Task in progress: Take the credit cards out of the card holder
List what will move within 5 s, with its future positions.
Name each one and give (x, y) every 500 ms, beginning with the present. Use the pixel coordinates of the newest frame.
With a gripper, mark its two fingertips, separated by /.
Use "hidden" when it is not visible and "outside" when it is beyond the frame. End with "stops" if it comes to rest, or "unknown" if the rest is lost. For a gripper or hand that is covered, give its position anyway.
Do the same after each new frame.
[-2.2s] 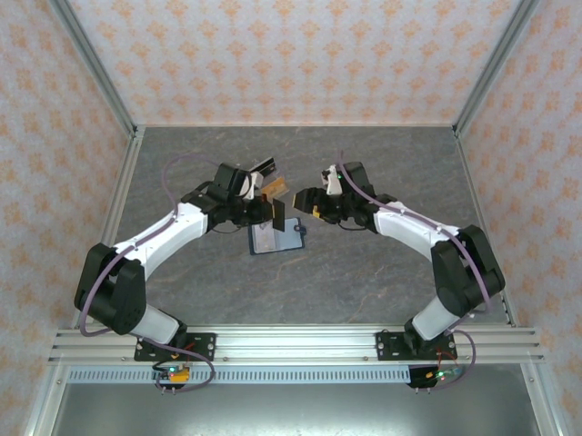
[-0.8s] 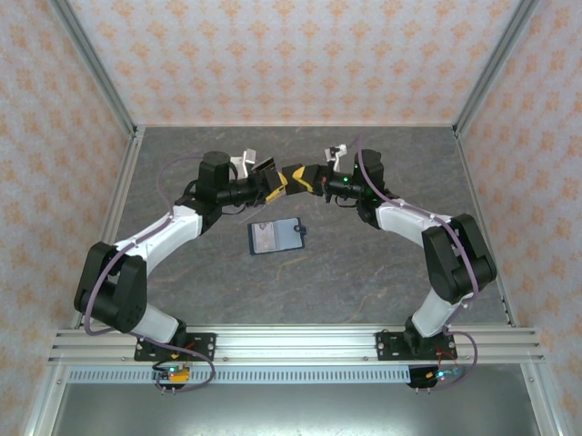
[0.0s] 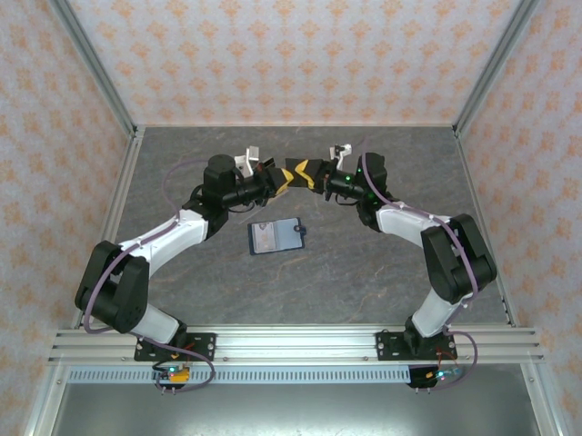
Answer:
black credit card: (296, 173) (279, 169) (270, 163) (268, 167) (264, 168) stops
robot's left gripper: (291, 177)/(291, 177) (275, 174)/(275, 174) (267, 166)/(267, 166) (268, 170)/(268, 170) (260, 163)/(260, 163) (257, 163)/(258, 164) (255, 166)/(258, 168) (250, 159)/(258, 165) (210, 159)/(240, 163) (185, 198)/(220, 193) (193, 215)/(225, 204)
robot's right gripper: (297, 169)/(297, 172) (310, 184)/(324, 194) (315, 191)/(338, 201) (316, 192)/(340, 202) (315, 195)/(339, 204) (314, 198)/(338, 208) (314, 199)/(337, 209) (314, 198)/(336, 207) (285, 216)/(305, 217) (264, 233)/(278, 232) (271, 231)/(285, 231)

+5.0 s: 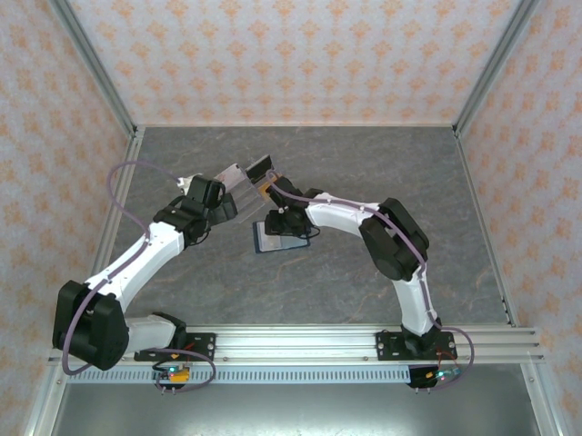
dark blue card holder: (281, 235) (292, 235) (301, 235) stops
white patterned credit card: (269, 236) (280, 235) (289, 234) stops
robot's left gripper: (193, 215)/(225, 204) (218, 218)/(247, 208) (259, 227)/(278, 220) (274, 228)/(281, 226) (279, 230)/(281, 229) (281, 229)/(281, 229) (281, 229)/(281, 229) (281, 229)/(281, 229) (279, 230)/(279, 230) stops
robot's right gripper: (272, 230)/(286, 231) (291, 230)/(305, 232) (296, 228)/(304, 230) stops

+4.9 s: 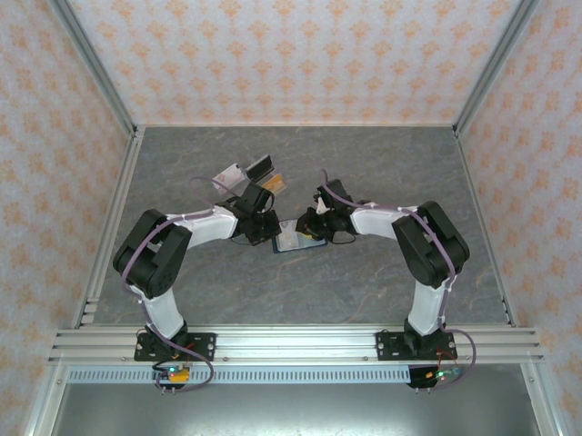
robot's right gripper: (297, 230)/(301, 232) (295, 234)/(299, 235) (296, 235)/(297, 235) (297, 236)/(297, 236) (300, 238)/(300, 238) (303, 235)/(303, 235) stops

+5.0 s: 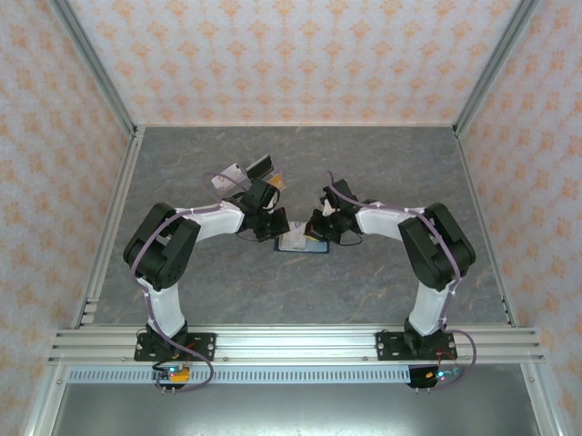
white patterned credit card: (296, 235) (307, 227) (296, 192) (285, 184) (274, 177) (263, 170) (244, 170) (234, 172) (233, 175) stops
robot's left gripper: (286, 231)/(287, 231) (280, 227)/(291, 222) (271, 203)/(286, 190) (278, 192)/(284, 183) (279, 185)/(279, 185) (256, 178)/(256, 178) (235, 176)/(235, 176) (228, 176)/(228, 176) (222, 175)/(222, 175) stops
robot's right gripper: (306, 235)/(307, 235) (314, 227)/(314, 227) (305, 193)/(305, 193) (298, 178)/(298, 178) (297, 179)/(297, 180) (304, 185)/(320, 196) (314, 203)/(336, 209) (314, 205)/(337, 211) (312, 203)/(334, 209) (309, 201)/(330, 207) (307, 202)/(328, 209)

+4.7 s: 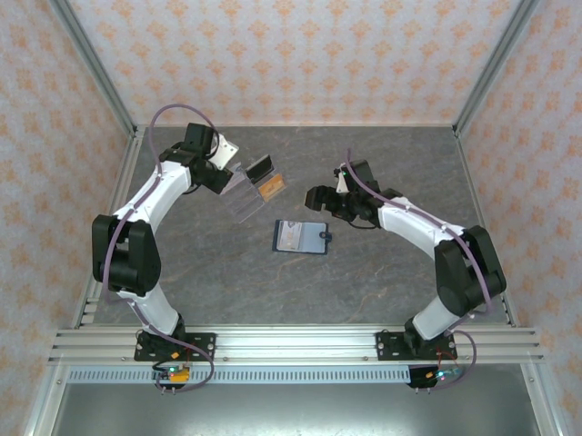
robot's left gripper: (222, 179)/(222, 179) (217, 177)/(217, 177) (218, 173)/(218, 173) (224, 178)/(224, 178) (229, 180)/(229, 180) (224, 178)/(224, 178) (221, 177)/(224, 179) (215, 172)/(227, 178) (224, 193)/(240, 193) (255, 215)/(270, 212) (275, 227)/(283, 225)
robot's right gripper: (308, 202)/(329, 208) (307, 202)/(328, 209) (306, 201)/(326, 208) (305, 201)/(325, 209) (305, 202)/(325, 210) (305, 202)/(325, 210) (305, 202)/(325, 210) (305, 202)/(324, 210) (293, 221)/(304, 226) (298, 227)/(306, 231) (299, 231)/(303, 233)

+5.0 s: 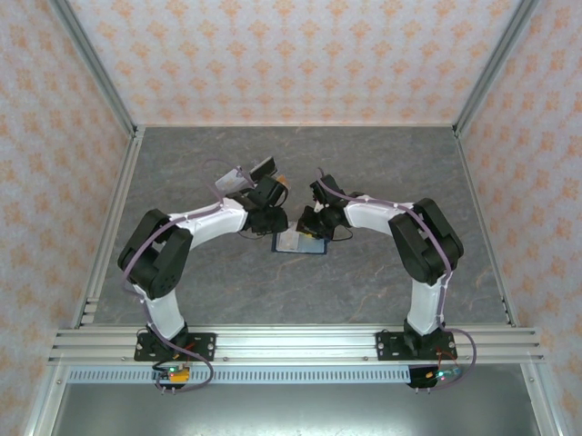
white patterned credit card: (288, 236) (288, 236) (289, 236) (290, 235) (296, 234) (304, 232) (309, 229) (305, 219) (296, 199) (282, 183) (268, 168)
robot's left gripper: (275, 226)/(282, 225) (277, 231)/(279, 230) (278, 231)/(278, 231) (278, 231)/(278, 231) (278, 230)/(278, 230) (279, 226)/(279, 226) (277, 225)/(287, 222) (283, 225)/(297, 214) (293, 208)/(301, 199) (293, 196)/(293, 196) (262, 174)/(262, 174)
robot's right gripper: (299, 231)/(303, 233) (298, 230)/(302, 232) (298, 231)/(301, 232) (299, 229)/(299, 230) (307, 229)/(307, 229) (315, 227)/(315, 227) (317, 221)/(317, 221) (313, 212)/(313, 212) (308, 193)/(308, 193) (309, 192)/(310, 194) (310, 195)/(326, 210)

